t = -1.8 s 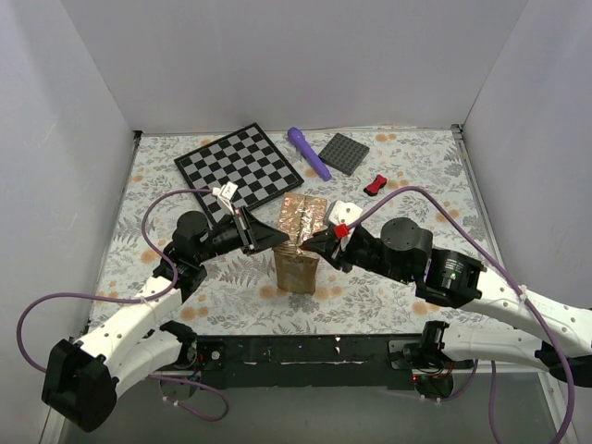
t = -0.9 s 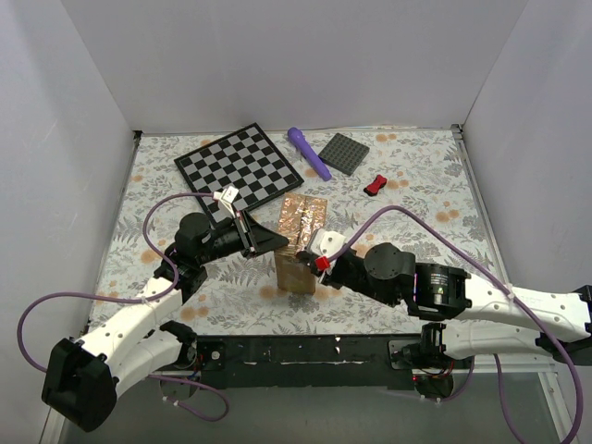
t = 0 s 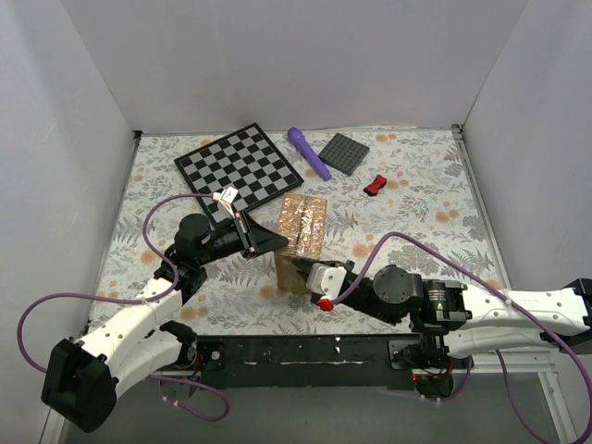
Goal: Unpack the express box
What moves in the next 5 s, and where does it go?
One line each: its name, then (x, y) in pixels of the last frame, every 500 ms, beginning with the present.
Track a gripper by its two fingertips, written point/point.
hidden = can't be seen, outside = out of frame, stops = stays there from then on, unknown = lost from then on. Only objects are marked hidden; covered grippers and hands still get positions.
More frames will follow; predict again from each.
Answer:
red and black utility knife: (310, 268) (311, 265) (312, 265) (312, 265) (313, 265) (319, 268) (320, 268) (319, 268) (318, 268) (320, 268) (325, 271)
robot's left gripper: (286, 240)/(288, 238) (286, 240)/(288, 238) (286, 240)/(288, 238) (286, 240)/(288, 238) (286, 240)/(288, 239) (287, 241)/(288, 240) (281, 233)/(289, 227) (271, 239)/(280, 235) (283, 237)/(286, 236) stops
robot's right gripper: (297, 267)/(299, 260) (299, 263)/(302, 256) (299, 265)/(302, 258) (299, 265)/(302, 258) (300, 266)/(303, 259) (308, 268)/(311, 261) (309, 268)/(312, 261) (308, 268)/(311, 261) (307, 268)/(310, 261) (309, 270)/(311, 263) (316, 272)/(319, 265)

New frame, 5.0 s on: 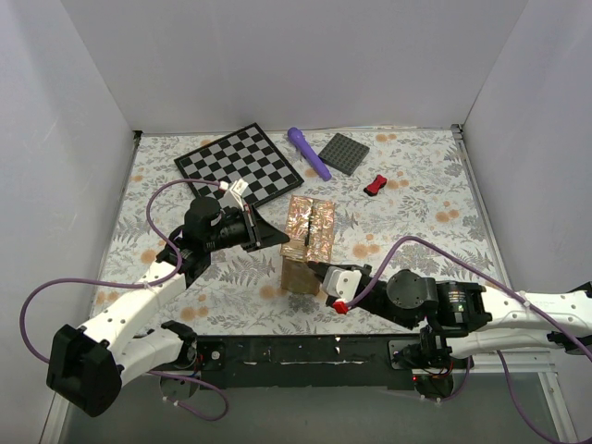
red and black utility knife: (325, 271) (326, 271) (328, 270) (323, 268) (323, 268) (324, 268) (326, 268) (331, 270) (341, 265) (352, 254) (350, 272)
robot's left gripper: (286, 237)/(288, 236) (286, 236)/(289, 235) (269, 220)/(282, 217) (270, 228)/(284, 224) (295, 239)/(301, 234) (307, 230)/(311, 225) (328, 227)/(331, 222) (330, 232)/(333, 229) (327, 223)/(333, 219) (267, 175)/(280, 166) (258, 192)/(272, 182)
robot's right gripper: (316, 272)/(318, 265) (319, 272)/(321, 265) (319, 270)/(321, 263) (312, 269)/(314, 262) (312, 269)/(315, 262) (313, 269)/(316, 262) (314, 270)/(316, 263) (321, 272)/(323, 265) (333, 269)/(335, 261) (342, 249)/(347, 243) (342, 275)/(347, 270)

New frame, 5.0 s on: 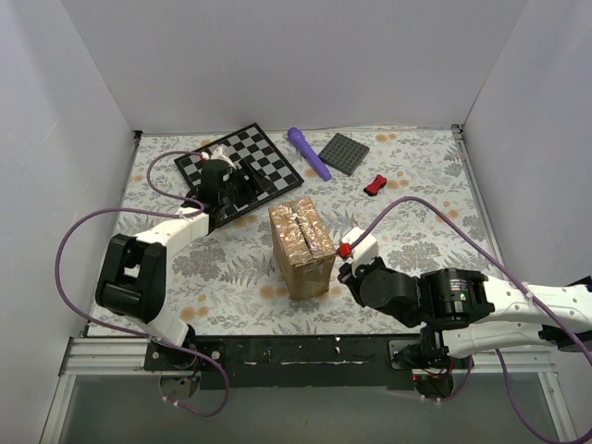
red and black utility knife: (350, 272) hidden hidden hidden hidden hidden (366, 206) (359, 208) (351, 209) (353, 212) (359, 214)
robot's left gripper: (257, 192)/(272, 182) (275, 191)/(286, 187) (273, 204)/(282, 202) (261, 218)/(271, 215) (243, 206)/(259, 197) (280, 192)/(286, 186) (291, 201)/(295, 198) (292, 202)/(295, 199) (291, 201)/(295, 198) (257, 183)/(272, 174) (262, 209)/(271, 204)
robot's right gripper: (342, 275)/(347, 270) (333, 272)/(338, 268) (330, 253)/(335, 250) (332, 235)/(337, 232) (339, 211)/(344, 208) (359, 214)/(364, 215) (375, 207)/(379, 208) (362, 204)/(365, 205) (355, 206)/(359, 207) (365, 206)/(369, 206) (366, 209)/(371, 209)

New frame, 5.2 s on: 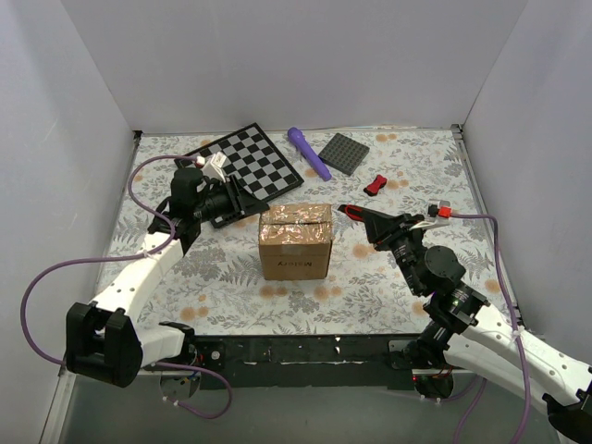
taped cardboard box: (295, 241) (296, 242) (297, 242) (297, 243) (296, 243) (291, 247) (283, 251) (279, 250) stops
red and black utility knife: (358, 214) (358, 215) (356, 216) (354, 216) (352, 216) (348, 222) (344, 230) (339, 226) (336, 217) stops
robot's left gripper: (264, 208)/(268, 206) (265, 208)/(269, 206) (266, 209)/(269, 207) (265, 209)/(268, 207) (264, 210)/(267, 208) (263, 210)/(266, 208) (256, 206)/(265, 199) (245, 199)/(259, 190) (241, 186)/(255, 177) (256, 208)/(265, 204) (232, 228)/(250, 216)
robot's right gripper: (365, 209)/(370, 210) (364, 210)/(369, 210) (363, 212)/(368, 213) (359, 211)/(363, 211) (356, 212)/(360, 213) (352, 217)/(356, 218) (348, 226)/(351, 227) (344, 222)/(348, 223) (341, 210)/(345, 211) stops

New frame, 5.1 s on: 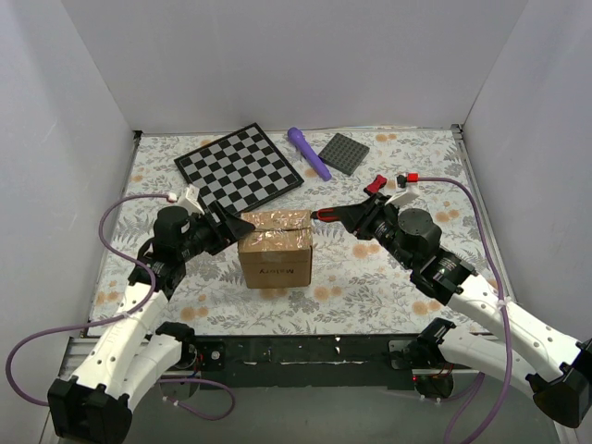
taped cardboard box: (276, 249) (279, 248) (283, 246) (288, 238) (293, 231) (297, 226) (296, 225) (295, 225) (294, 225) (290, 227) (287, 229)
red and black utility knife: (333, 215) (335, 215) (340, 215) (347, 212) (348, 204) (349, 197) (351, 194) (349, 196) (347, 197) (344, 199) (341, 203)
robot's left gripper: (238, 235)/(253, 225) (249, 230)/(252, 228) (253, 226)/(256, 223) (254, 213)/(256, 210) (256, 197)/(260, 195) (266, 203)/(271, 201) (264, 203)/(269, 201) (263, 203)/(268, 201) (263, 204)/(267, 202) (260, 205)/(264, 203) (255, 207)/(260, 204)
robot's right gripper: (336, 208)/(340, 209) (337, 209)/(341, 210) (343, 211)/(347, 212) (359, 207)/(363, 208) (355, 200)/(359, 201) (354, 189)/(358, 190) (353, 188)/(358, 189) (351, 190)/(356, 191) (348, 191)/(353, 192) (343, 191)/(348, 192) (341, 198)/(346, 199)

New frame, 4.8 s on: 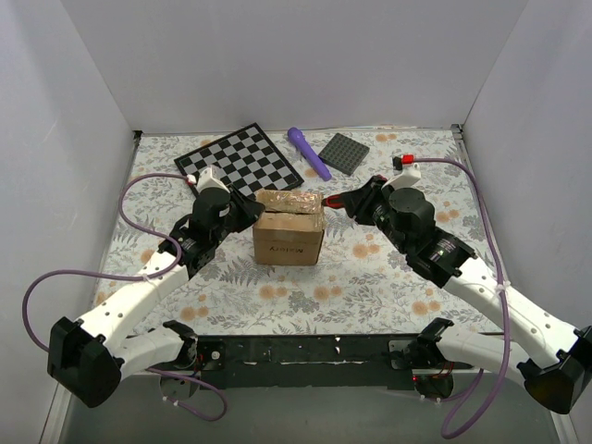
red and black utility knife: (342, 201) (338, 206) (335, 211) (339, 215) (343, 219) (347, 220) (338, 203) (334, 190) (328, 191) (324, 190) (323, 190)
robot's left gripper: (257, 206)/(261, 204) (253, 209)/(257, 206) (252, 210)/(256, 207) (253, 212)/(257, 208) (254, 213)/(258, 210) (245, 210)/(249, 206) stops
robot's right gripper: (342, 195)/(347, 196) (338, 202)/(343, 202) (336, 206)/(341, 206) (342, 211)/(346, 211) (345, 212)/(350, 212) (354, 212)/(358, 212) (340, 195)/(345, 195) (337, 182)/(342, 183) (331, 185)/(336, 185) (324, 186)/(329, 186) (320, 186)/(325, 186)

